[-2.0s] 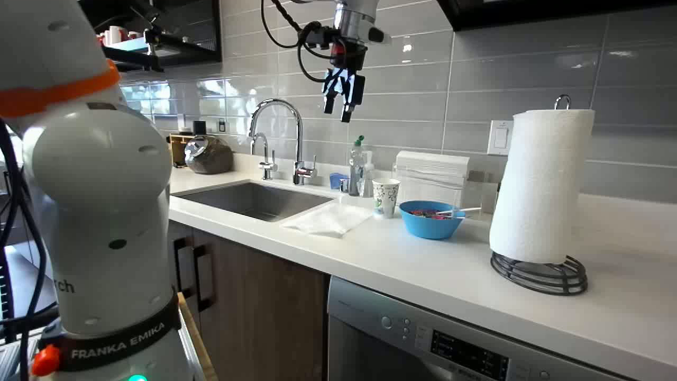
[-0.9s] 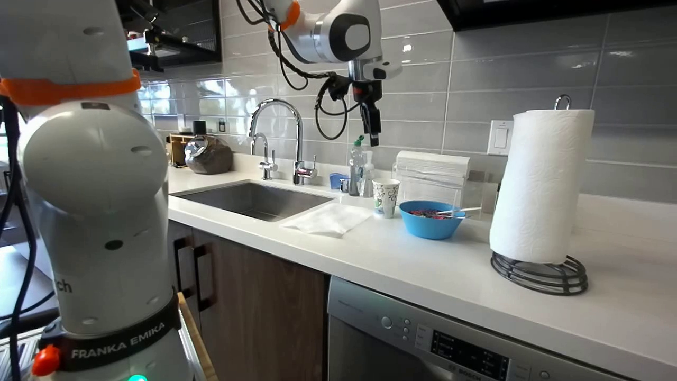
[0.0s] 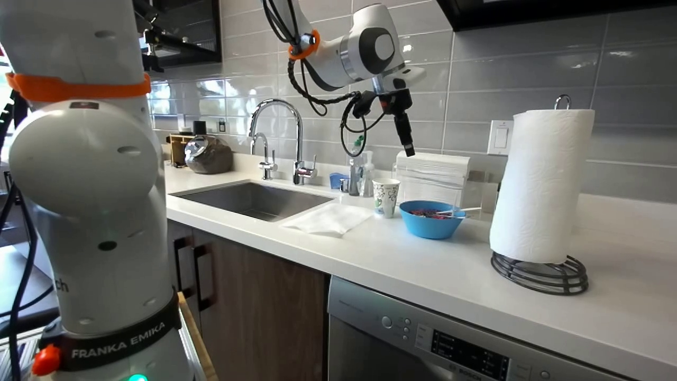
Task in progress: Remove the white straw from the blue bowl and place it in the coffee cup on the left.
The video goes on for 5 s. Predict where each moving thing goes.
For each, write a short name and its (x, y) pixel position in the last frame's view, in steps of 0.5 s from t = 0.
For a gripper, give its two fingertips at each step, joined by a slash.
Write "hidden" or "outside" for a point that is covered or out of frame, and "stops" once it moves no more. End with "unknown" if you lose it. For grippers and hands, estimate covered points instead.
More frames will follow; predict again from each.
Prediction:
gripper: (412, 155)/(408, 143) (422, 173)/(427, 167) (413, 181)/(425, 173) (421, 183)/(435, 172) (435, 194)/(456, 184) (431, 205)/(453, 199) (437, 207)/(452, 203) (442, 211)/(454, 208) (449, 214)/(454, 213) (451, 215)/(453, 215) (452, 207)/(453, 206)

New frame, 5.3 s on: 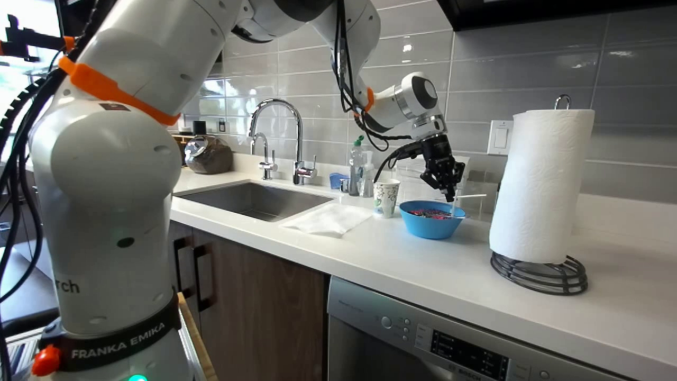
white straw: (461, 197) (464, 181) (460, 165) (449, 154) (431, 151) (411, 152) (407, 140) (406, 134) (402, 135) (393, 137) (391, 141)
gripper: (452, 201)/(454, 200) (455, 186)/(457, 185) (450, 174)/(451, 173) (440, 160)/(441, 160) (416, 158)/(417, 157) (405, 158)/(406, 157) (403, 149)/(403, 148) (403, 142)/(403, 141) (399, 144)/(399, 143) (389, 145)/(389, 144) (390, 151)/(390, 150)

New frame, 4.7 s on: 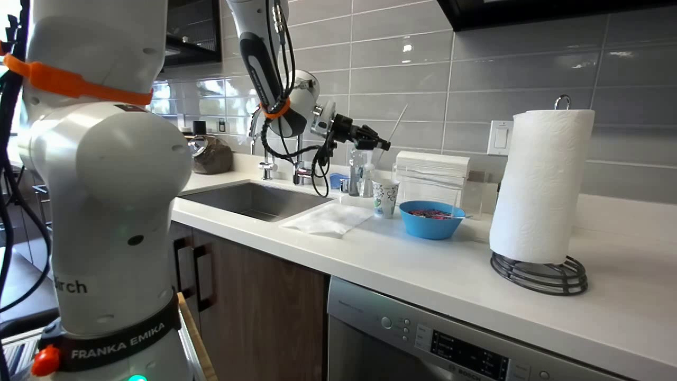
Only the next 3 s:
white straw: (389, 138) (393, 144) (397, 145) (398, 158) (400, 170) (400, 180) (398, 182)
gripper: (389, 146)/(389, 145) (391, 152)/(392, 151) (396, 153)/(396, 152) (396, 162)/(396, 161) (395, 166)/(395, 165) (392, 168)/(392, 161) (379, 158)/(380, 147)

